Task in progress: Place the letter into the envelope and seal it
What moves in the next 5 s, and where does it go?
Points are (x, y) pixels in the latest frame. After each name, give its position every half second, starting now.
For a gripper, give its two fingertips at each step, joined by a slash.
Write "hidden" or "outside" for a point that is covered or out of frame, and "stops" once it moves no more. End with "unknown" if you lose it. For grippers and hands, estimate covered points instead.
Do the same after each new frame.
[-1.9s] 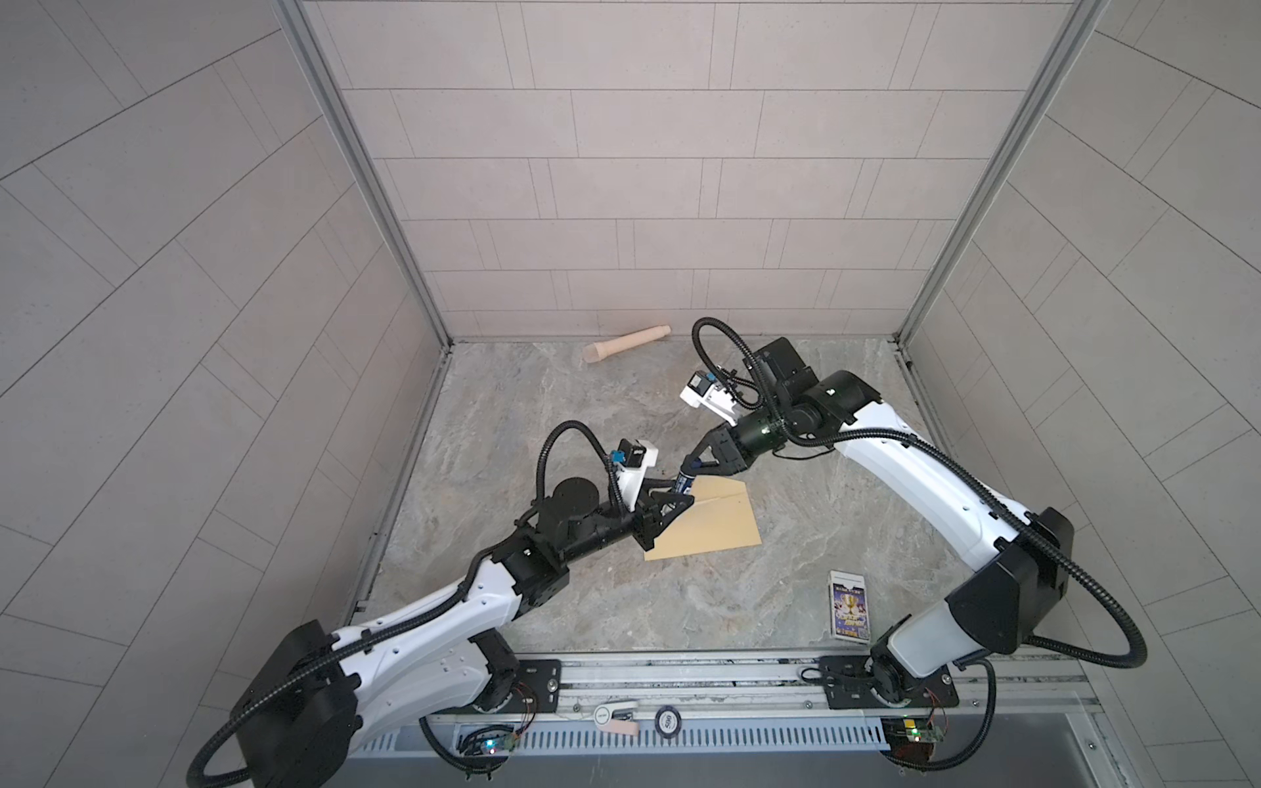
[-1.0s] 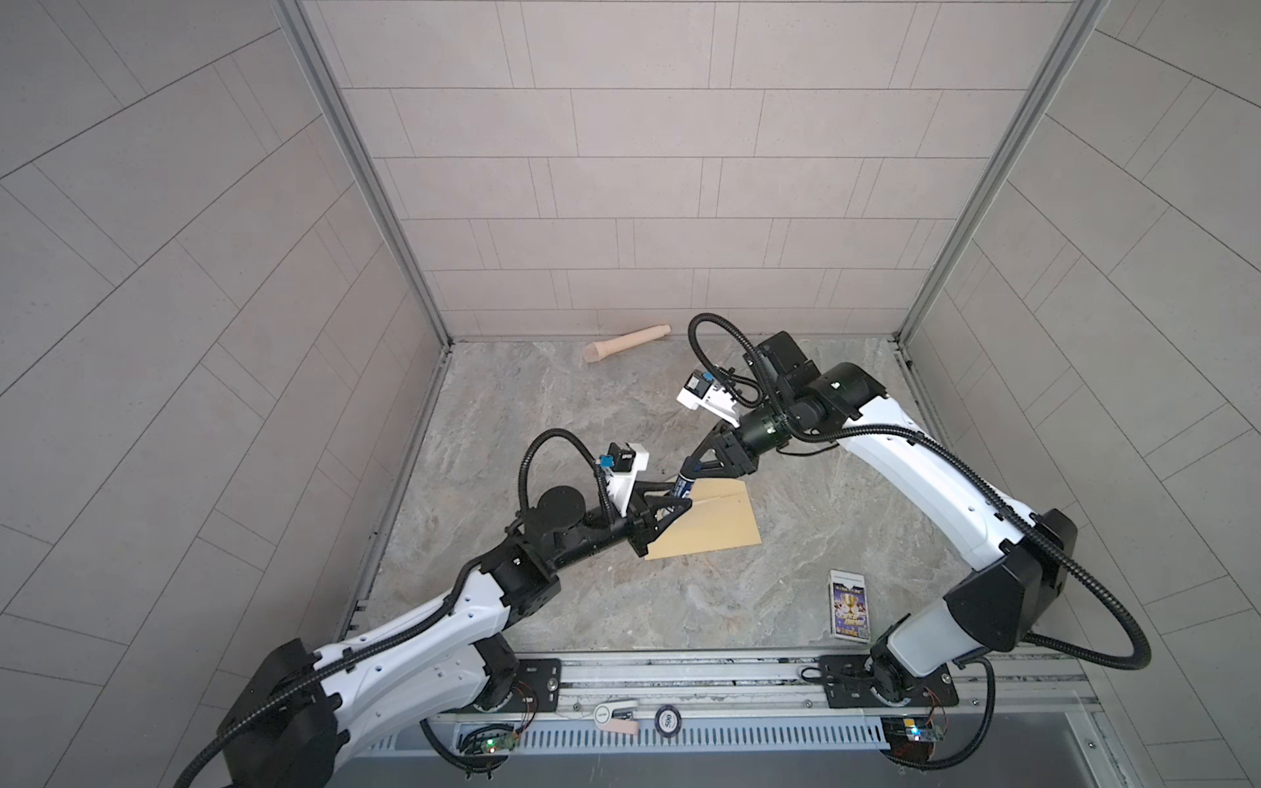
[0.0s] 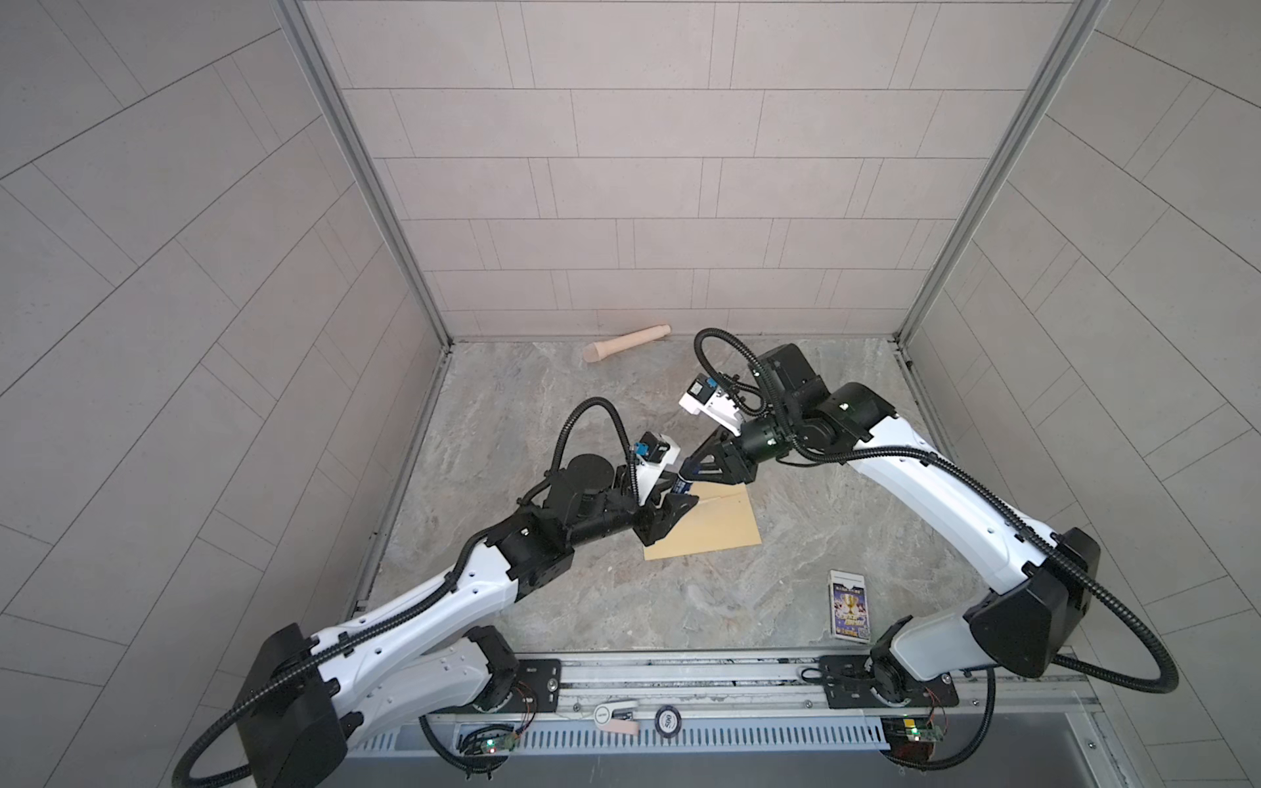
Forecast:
glue stick: (674, 496) (677, 495) (680, 494) (680, 498) (677, 498) (677, 500) (680, 486) (691, 458) (688, 457) (676, 473) (666, 487)
blue glue cap: (688, 475) (691, 475) (693, 475) (694, 476) (690, 478) (691, 479) (694, 467) (706, 439) (704, 437) (702, 435) (711, 417)
right gripper: (682, 471)/(692, 479) (685, 471)/(695, 479) (687, 471)/(697, 479) (688, 471)/(699, 480) (684, 474)/(695, 482) (685, 475)/(696, 484) (688, 463)/(700, 472) (700, 434)/(712, 443) (698, 433)/(710, 441) (697, 430)/(708, 439) (705, 412)/(715, 422)

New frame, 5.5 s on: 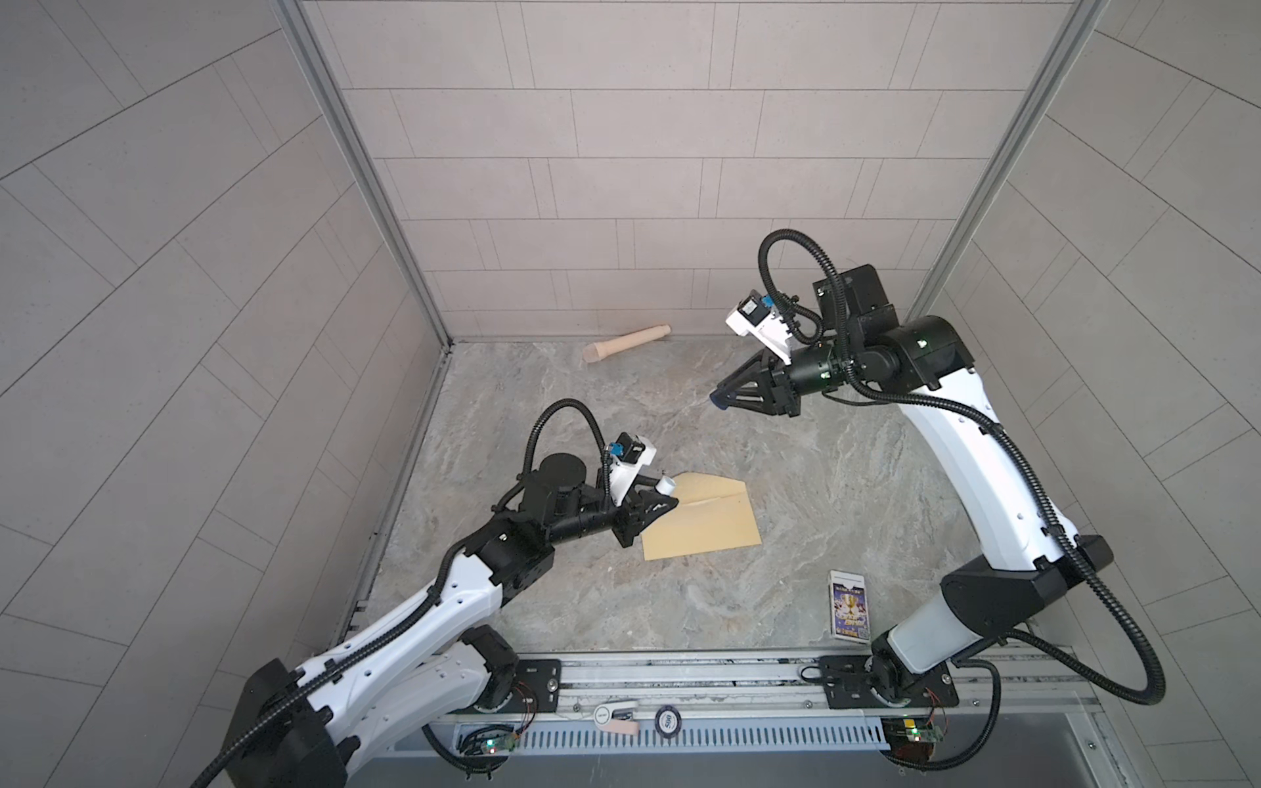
glue stick: (656, 500) (650, 486) (653, 486) (681, 490) (689, 492) (691, 495) (696, 500) (701, 502) (694, 474) (679, 452) (678, 446)
blue glue cap: (719, 400) hidden hidden (804, 518) (804, 518) (804, 518) (804, 518) (804, 518) (804, 518) hidden hidden
left gripper: (678, 502)/(660, 483) (673, 482)/(654, 470) (677, 480)/(657, 470) (701, 487)/(682, 474) (709, 492)/(692, 473) (715, 499)/(694, 477) (716, 505)/(696, 482) (715, 503)/(699, 486) (707, 470)/(692, 465) (688, 453)/(680, 440) (686, 448)/(680, 432)
right gripper: (713, 394)/(723, 406) (777, 481)/(783, 495) (792, 508)/(798, 522) (746, 471)/(757, 485) (700, 472)/(711, 484) (689, 473)/(699, 485) (694, 475)/(705, 488) (696, 476)/(711, 491) (709, 485)/(722, 491) (693, 486)/(724, 464) (685, 475)/(714, 452)

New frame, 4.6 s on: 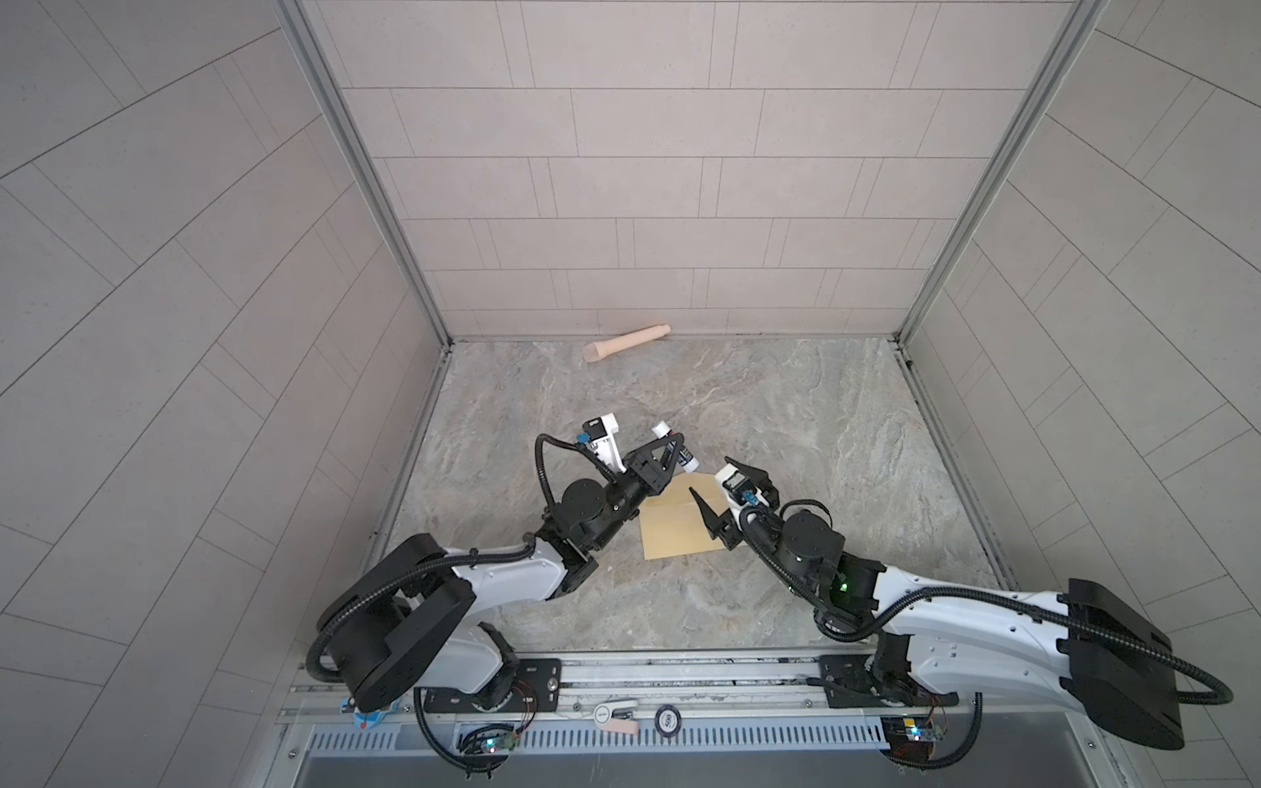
right gripper: (690, 487)/(725, 459) (685, 473)/(713, 451) (684, 462)/(706, 444) (692, 462)/(708, 439) (704, 472)/(721, 440) (697, 466)/(713, 443) (690, 461)/(705, 446) (689, 469)/(706, 450) (690, 484)/(712, 456) (692, 500)/(719, 461) (674, 477)/(703, 441)

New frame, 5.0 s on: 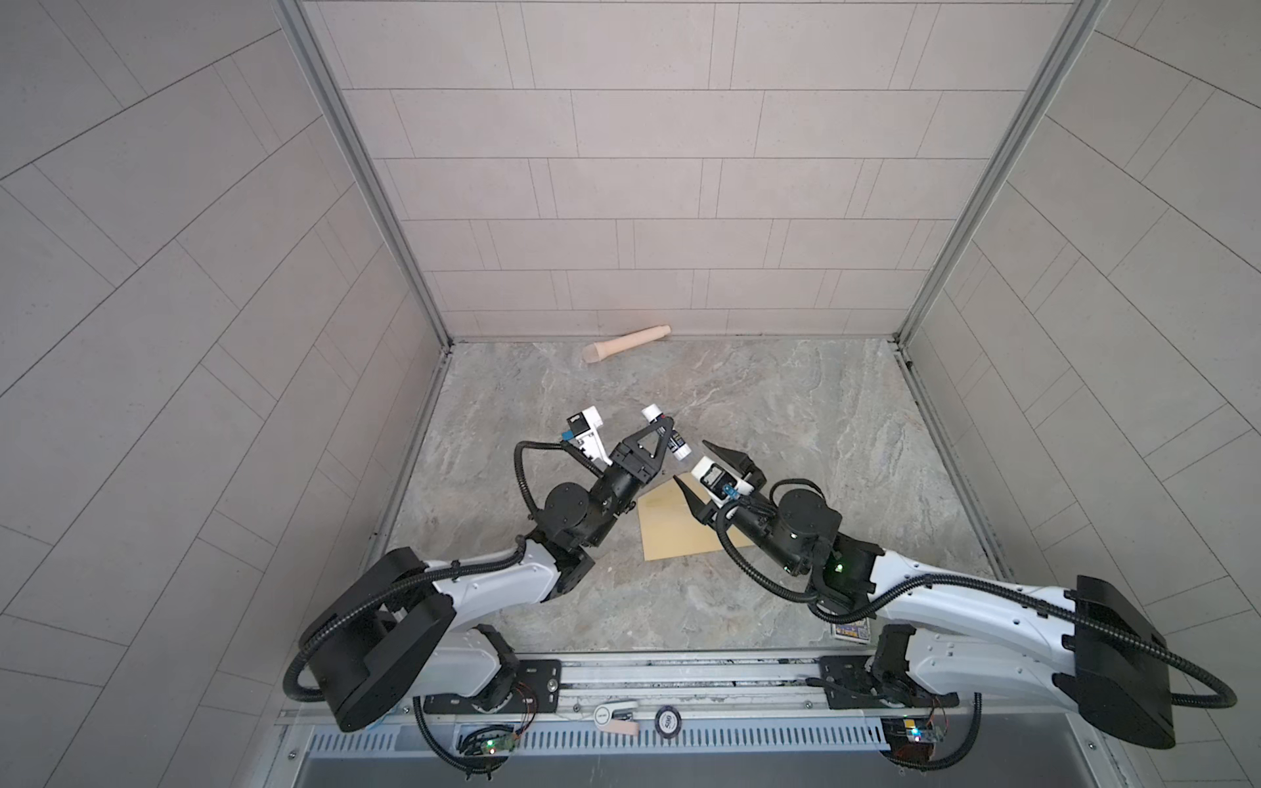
glue stick: (668, 431) (666, 431) (662, 433) (661, 432) (664, 430) (666, 427) (666, 426) (671, 422) (701, 420) (720, 469) (727, 486)
left gripper: (670, 431)/(662, 418) (670, 431)/(662, 418) (666, 433)/(658, 419) (666, 432)/(658, 418) (669, 430)/(661, 416) (672, 427)/(664, 414) (671, 425)/(664, 411) (664, 427)/(653, 416) (650, 450)/(629, 447) (697, 506)/(689, 488) (720, 518)/(716, 497)
right gripper: (674, 477)/(703, 441) (668, 453)/(686, 437) (667, 453)/(681, 439) (671, 449)/(683, 436) (679, 443)/(690, 431) (688, 437)/(696, 426) (675, 439)/(681, 424) (677, 433)/(682, 420) (701, 426)/(709, 418) (717, 466)/(728, 471) (722, 480)/(733, 490)

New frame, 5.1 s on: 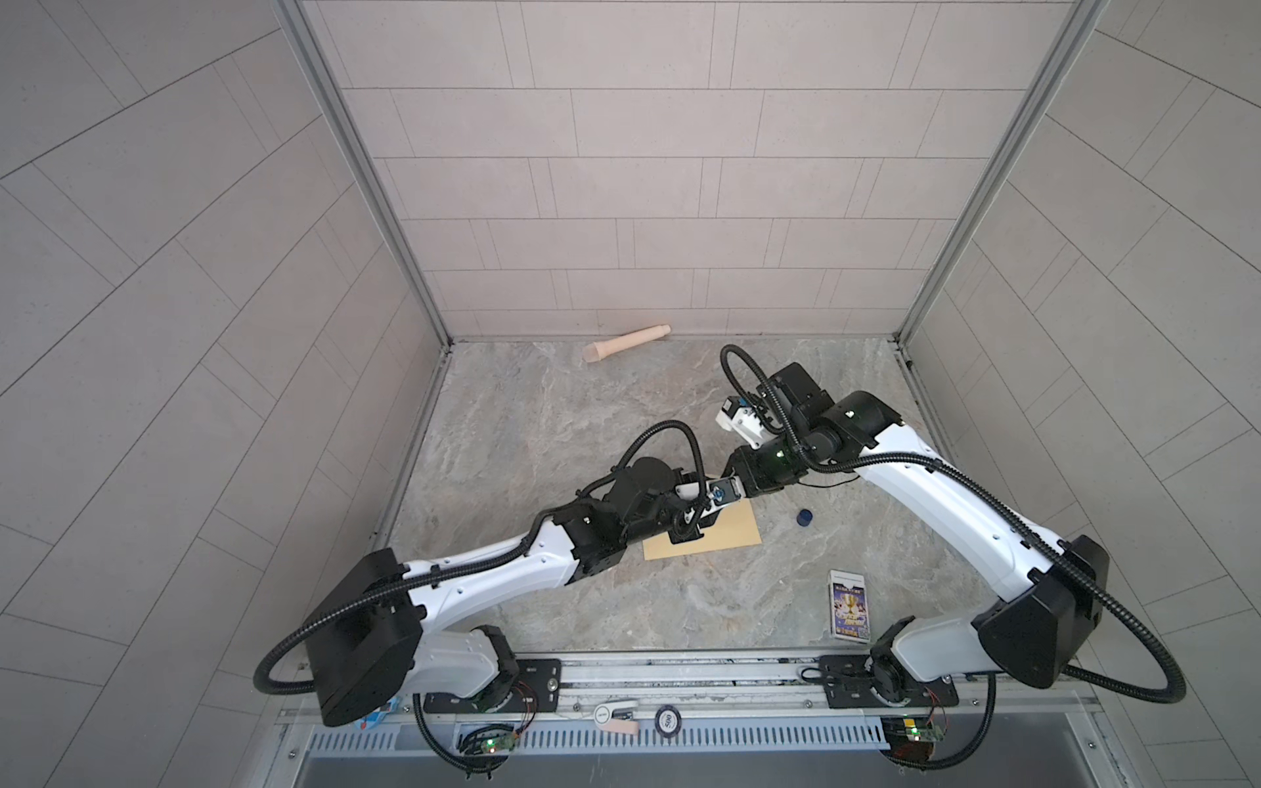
glue stick: (727, 485) (729, 496) (717, 502) (706, 504) (676, 502) hidden hidden hidden hidden hidden hidden
left gripper: (721, 514)/(717, 494) (733, 504)/(723, 491) (723, 514)/(713, 496) (691, 527)/(668, 517) (662, 541)/(656, 531) stops
right gripper: (721, 479)/(733, 489) (723, 492)/(735, 487) (711, 500)/(721, 492) (703, 510)/(699, 486) (675, 512)/(670, 488) (690, 524)/(683, 499) (718, 530)/(713, 509) (712, 540)/(707, 518) (710, 558)/(704, 536) (696, 549)/(690, 525) (679, 532)/(673, 508)

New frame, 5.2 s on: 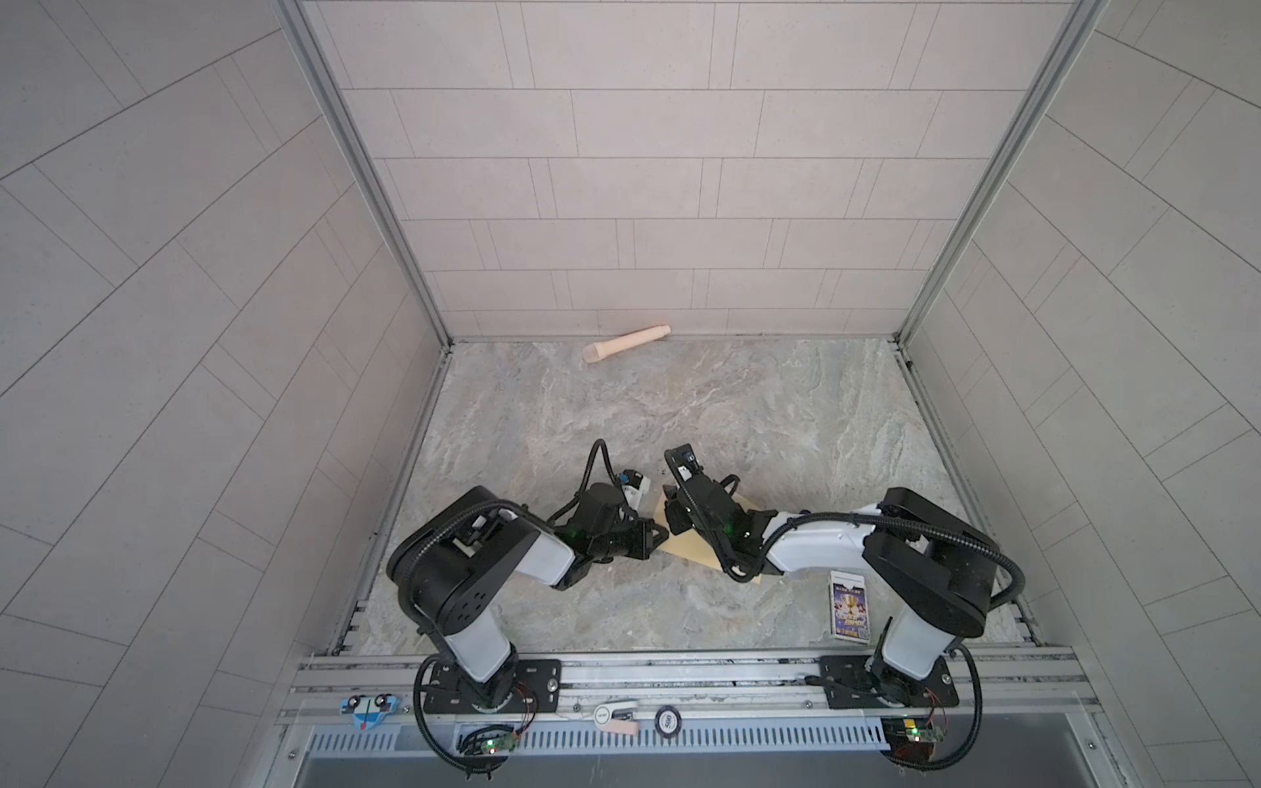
glue stick: hidden hidden hidden hidden hidden (708, 500) (703, 500) (696, 500) (677, 517) stops
left gripper: (668, 536)/(662, 528) (668, 535)/(662, 527) (668, 534)/(662, 526) (675, 531)/(667, 521) (693, 524)/(679, 508) (707, 516)/(689, 497) (713, 509)/(694, 491) (713, 506)/(693, 490) (694, 526)/(678, 509) (676, 543)/(666, 525) (682, 536)/(670, 518)
right gripper: (672, 526)/(666, 500) (689, 536)/(683, 510) (707, 546)/(699, 520) (713, 538)/(710, 520) (703, 505)/(712, 504) (697, 485)/(713, 495) (692, 485)/(711, 496) (689, 482)/(709, 495) (705, 492)/(724, 506) (713, 512)/(730, 525) (692, 530)/(713, 546)

